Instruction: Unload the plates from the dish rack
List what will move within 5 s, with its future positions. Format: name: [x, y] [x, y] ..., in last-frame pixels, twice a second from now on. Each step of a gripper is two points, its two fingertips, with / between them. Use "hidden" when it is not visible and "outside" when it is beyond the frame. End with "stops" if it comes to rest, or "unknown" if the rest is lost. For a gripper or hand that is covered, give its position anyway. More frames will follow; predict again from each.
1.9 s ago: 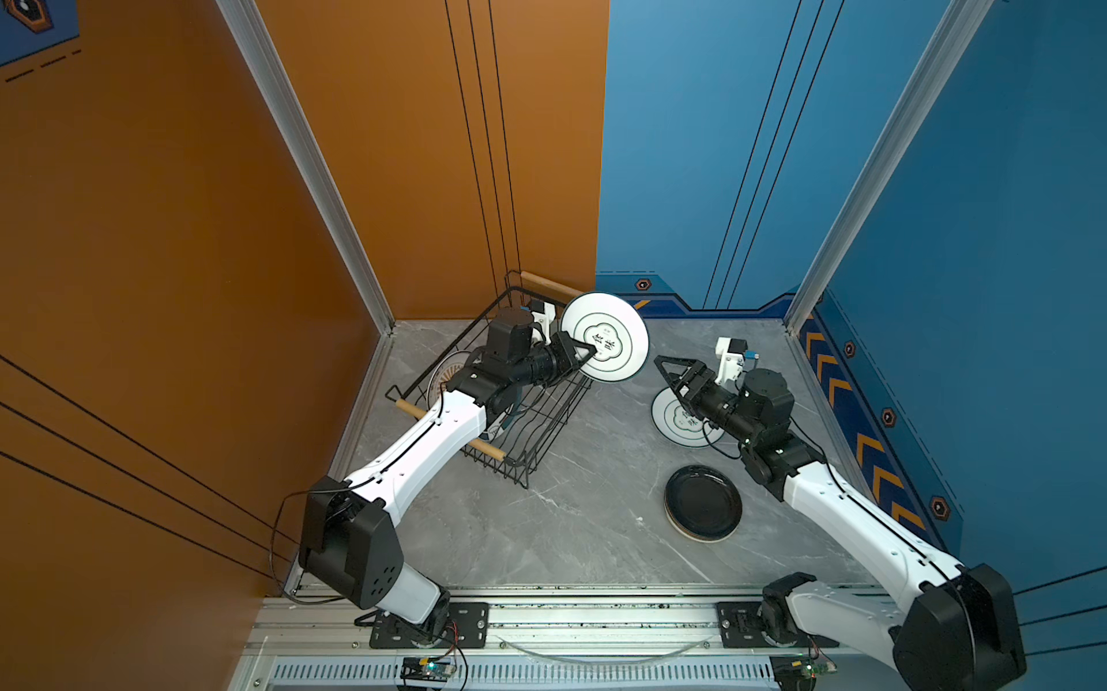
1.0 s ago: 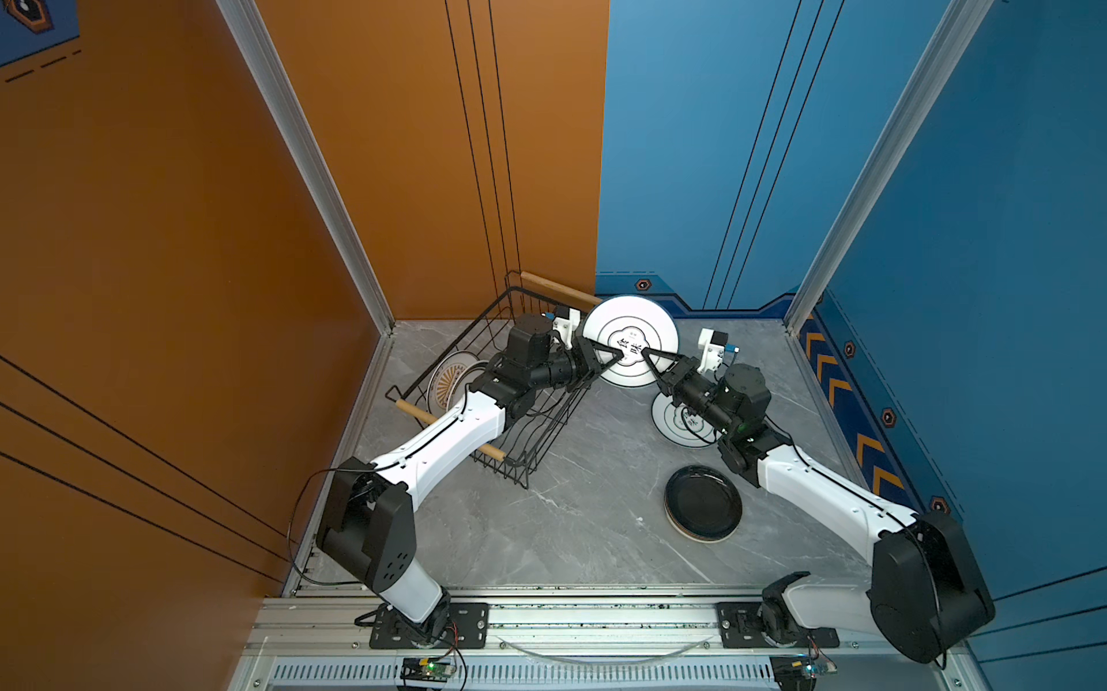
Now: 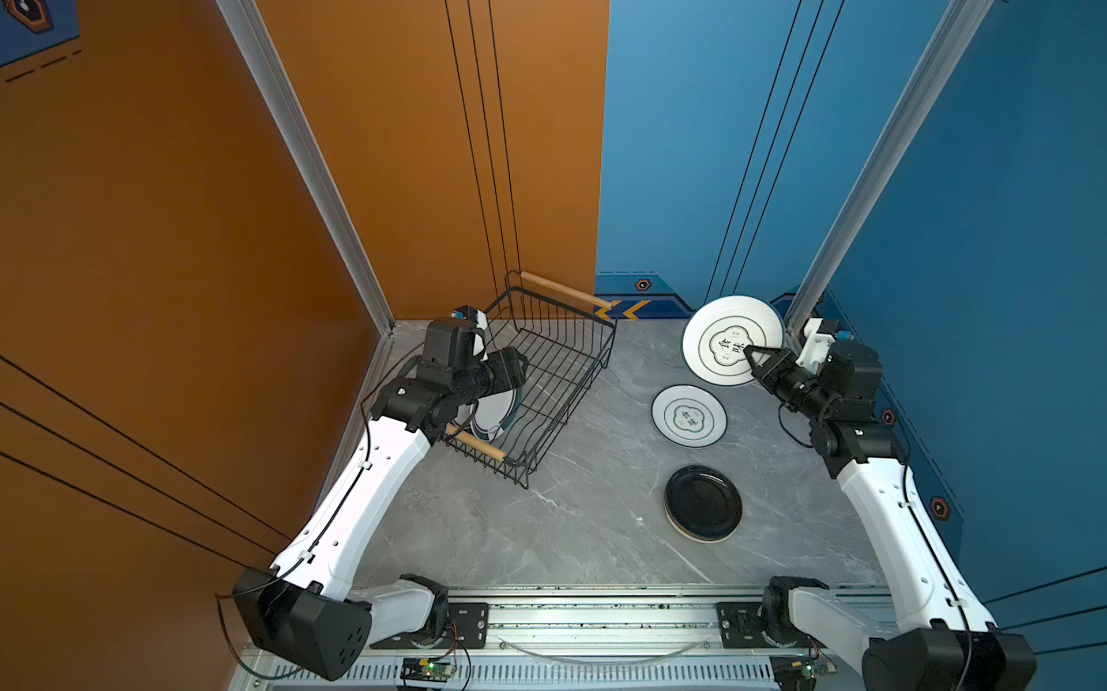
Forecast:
white plate with thin black rim: [732, 340] [733, 382] [720, 401] [714, 406] [708, 408] [703, 410] [698, 411] stops
robot's left gripper: [498, 371]/[530, 362] [455, 391]/[501, 384] [460, 398]/[505, 393] [462, 398]/[507, 396] stops
robot's right gripper: [748, 350]/[749, 351] [750, 388]/[751, 390] [736, 407]/[738, 409] [729, 412]/[731, 414] [723, 412]/[725, 414] [717, 413]/[721, 418] [713, 417]/[724, 426] [706, 413]/[723, 427] [706, 415]/[727, 429] [710, 418]/[734, 433] [713, 414]/[746, 433]

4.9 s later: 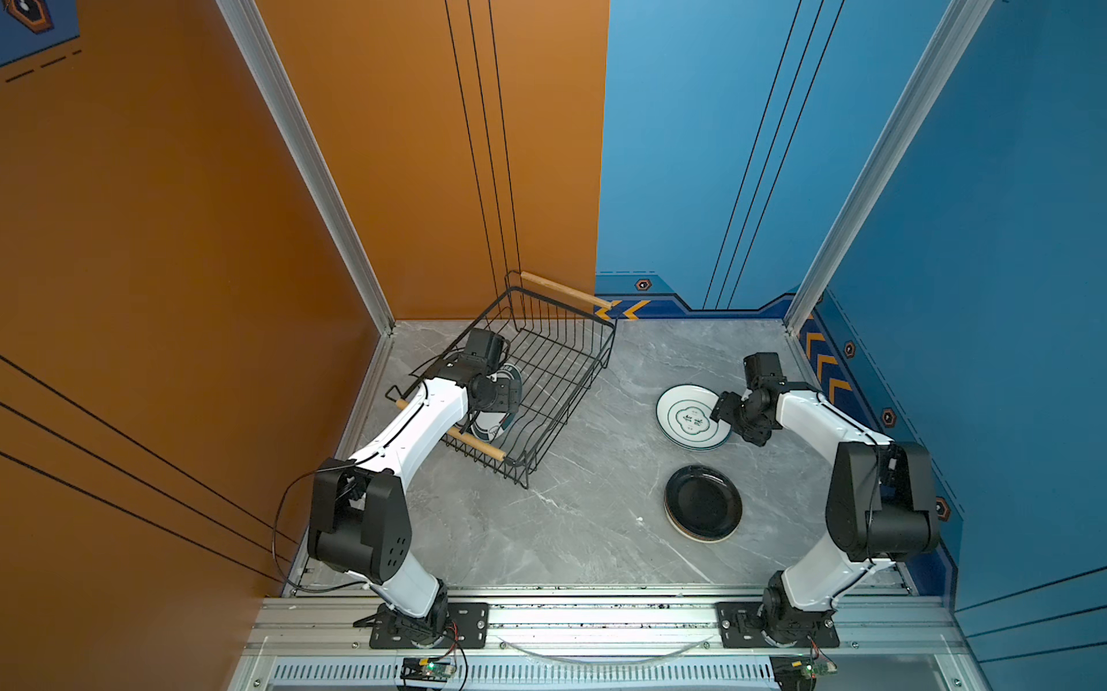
white plate with green rim: [495, 399] [495, 399] [496, 399] [496, 399] [495, 395] [509, 387] [536, 347] [600, 335] [645, 351] [650, 351] [657, 349]
robot's left gripper: [469, 398]/[510, 399] [472, 394]/[511, 397] [480, 395]/[506, 398] [487, 396]/[495, 397] [488, 396]/[493, 397] [498, 386]/[503, 386] [522, 351]/[526, 350] [589, 340]/[592, 338] [631, 355]/[633, 353] [640, 358]/[643, 356] [643, 360]/[651, 353]
robot's right gripper: [713, 417]/[743, 434] [712, 417]/[750, 438] [717, 422]/[756, 445] [718, 424]/[756, 447] [718, 425]/[756, 448] [718, 424]/[755, 448] [726, 403]/[759, 428] [705, 377]/[718, 402] [671, 369]/[676, 386] [662, 362]/[663, 371] [660, 363]/[660, 365]

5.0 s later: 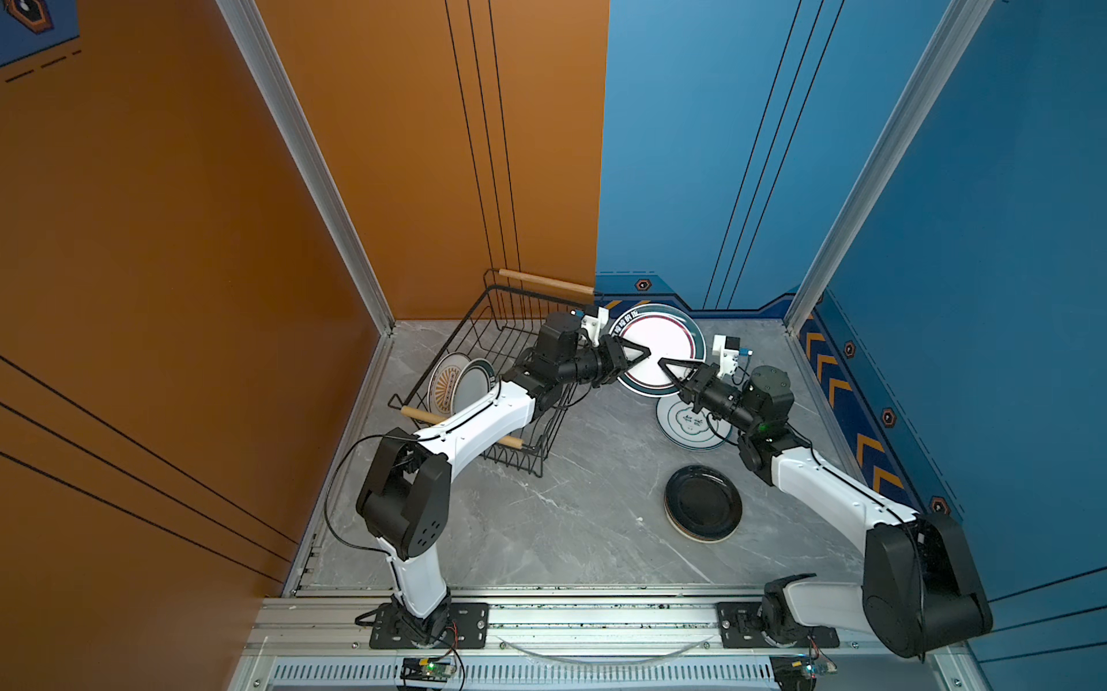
white plate with green rim: [657, 349] [678, 332] [739, 359] [737, 397] [730, 410] [722, 411] [713, 411] [704, 413] [697, 415] stops
robot's left gripper: [643, 360]/[651, 353] [613, 361]/[630, 352] [513, 363]/[549, 352] [476, 379]/[517, 368] [471, 380]/[512, 367] [460, 386]/[503, 371] [451, 389]/[495, 377] [446, 390]/[490, 377] [447, 391]/[490, 378] [447, 392]/[491, 380] [448, 398]/[491, 388]
robot's right gripper: [660, 363]/[660, 365] [685, 345]/[687, 346] [744, 369]/[747, 371] [745, 407]/[748, 410] [739, 419]/[742, 422] [730, 420]/[733, 422] [726, 418]/[731, 423] [723, 422]/[730, 428] [717, 422]/[731, 434] [715, 421]/[736, 436] [713, 421]/[744, 439]

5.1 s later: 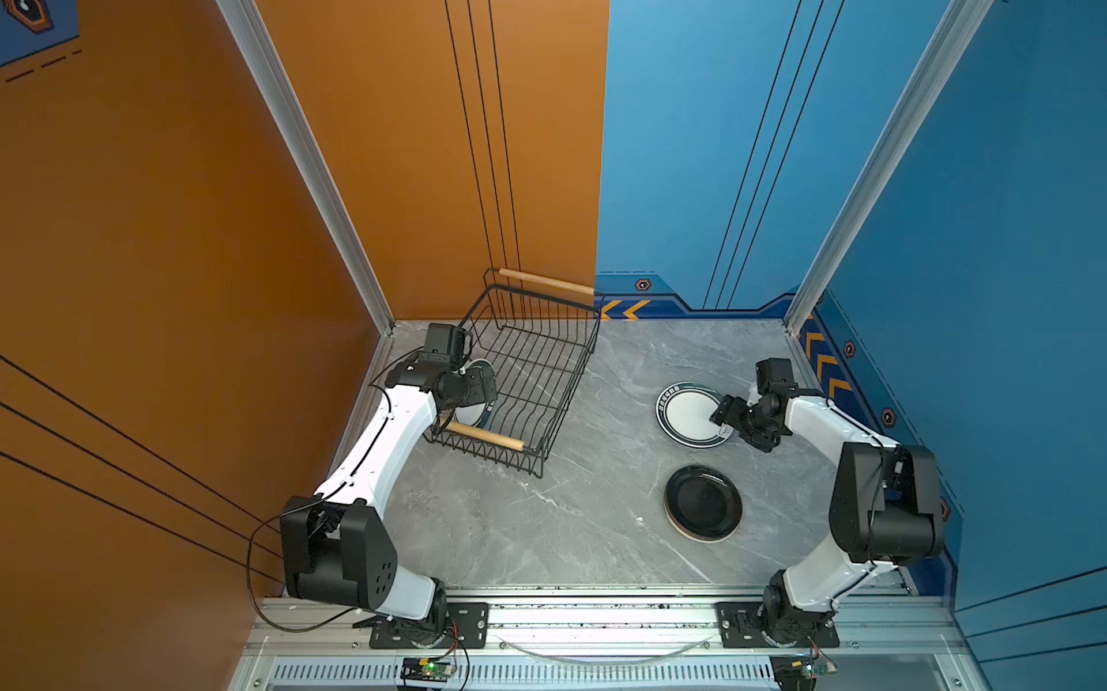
white plate with green rim: [472, 394] [472, 394] [472, 394] [472, 393] [472, 390] [493, 379] [529, 364] [564, 349] [606, 350] [641, 356] [654, 357]
robot's left gripper: [446, 397]/[489, 388] [447, 388]/[487, 384] [455, 388]/[479, 388] [458, 389]/[468, 390] [462, 387]/[467, 387] [465, 382]/[469, 383] [488, 366]/[492, 367] [535, 348]/[538, 347] [601, 351]/[604, 349] [626, 362]/[628, 360] [638, 360]/[641, 358]
robot's right gripper: [713, 420]/[745, 439] [716, 411]/[753, 433] [719, 418]/[755, 441] [720, 421]/[755, 445] [720, 422]/[755, 446] [718, 424]/[752, 448] [720, 413]/[754, 438] [717, 383]/[741, 409] [686, 363]/[695, 383] [661, 364]/[666, 380] [659, 361]/[660, 367]

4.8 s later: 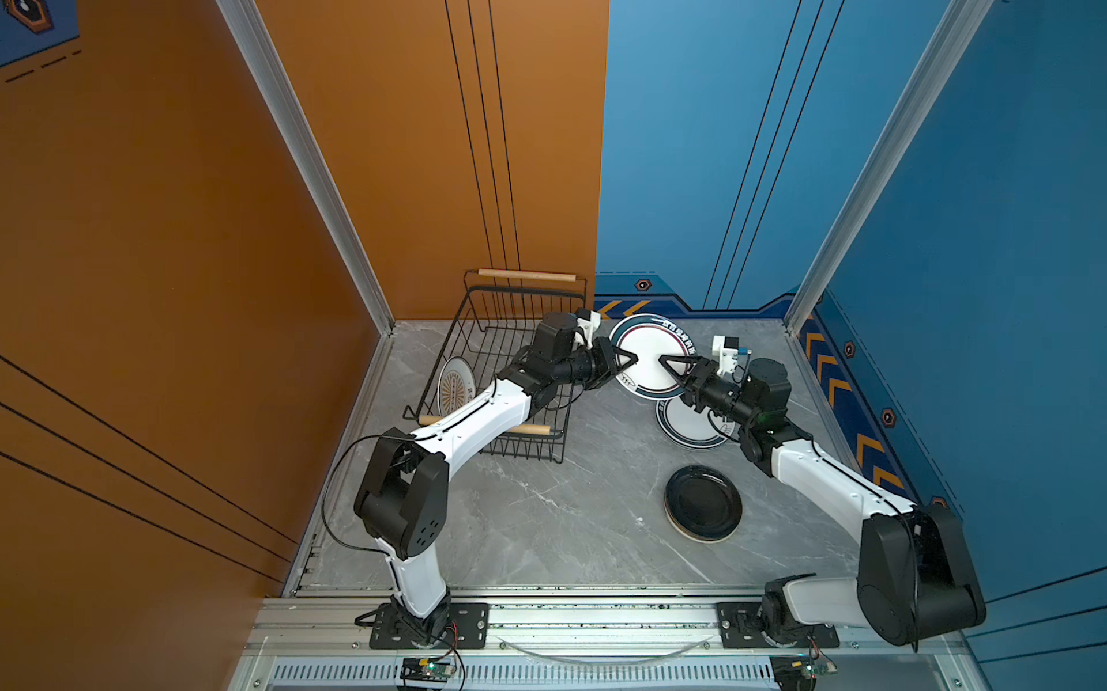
white plate with green rim: [652, 358] [658, 355] [673, 342] [725, 367] [730, 398] [724, 411] [720, 413] [708, 415] [699, 416] stops
robot's left gripper: [636, 361]/[638, 360] [637, 369]/[648, 361] [588, 366]/[608, 359] [476, 371]/[505, 362] [451, 382]/[484, 372] [438, 389]/[475, 376] [433, 391]/[470, 377] stops
robot's right gripper: [661, 360]/[663, 371] [658, 364]/[658, 366] [682, 350]/[683, 352] [739, 368]/[742, 371] [740, 405]/[743, 407] [733, 419]/[736, 422] [727, 419]/[733, 424] [718, 422]/[733, 434] [716, 424]/[739, 437] [716, 423]/[743, 437] [702, 418]/[731, 432]

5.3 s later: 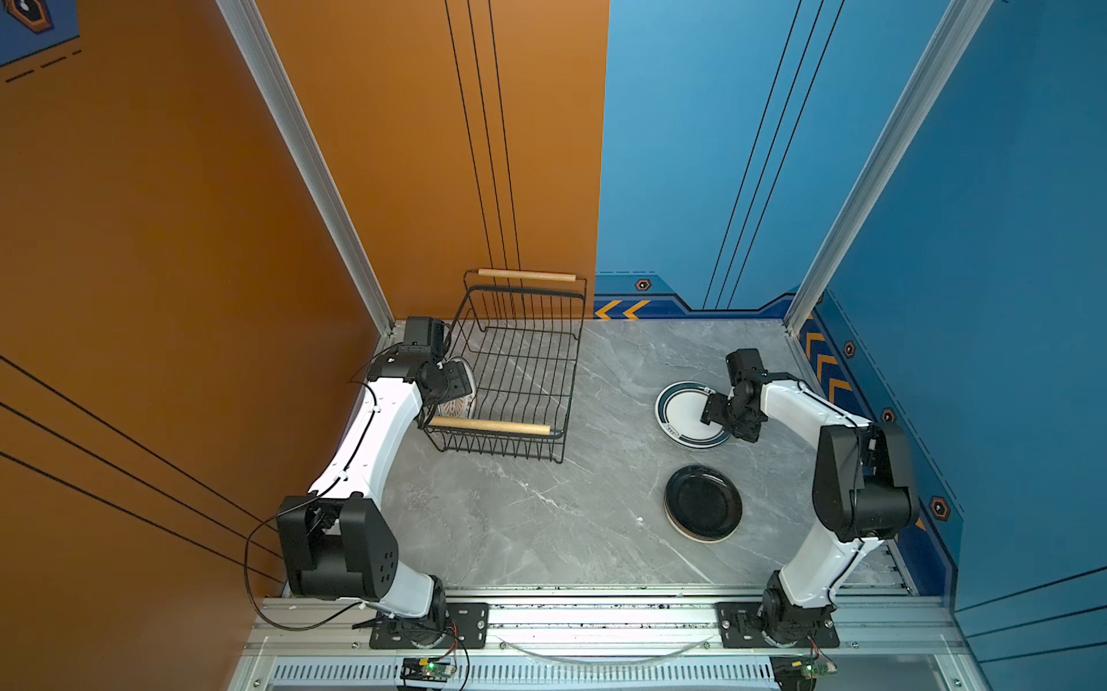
white plate with orange sunburst: [455, 389] [455, 389] [455, 389] [457, 387] [458, 365] [541, 345] [623, 326] [645, 332] [657, 337] [678, 337] [718, 373]
robot's left gripper: [426, 396]/[461, 384] [436, 387]/[459, 382] [445, 390]/[454, 388] [445, 389]/[449, 388] [443, 363]/[447, 362] [511, 326]/[514, 324] [603, 332]/[605, 330] [627, 339]/[629, 337] [638, 348]/[642, 344] [621, 355]/[637, 347] [492, 351]/[516, 342]
robot's right gripper: [705, 421]/[736, 433] [713, 412]/[747, 426] [720, 416]/[754, 432] [721, 413]/[755, 429] [721, 405]/[755, 421] [720, 378]/[745, 397] [680, 350]/[687, 369] [665, 347]/[669, 360] [669, 346]/[669, 349] [692, 346]/[693, 348] [732, 377]/[734, 379]

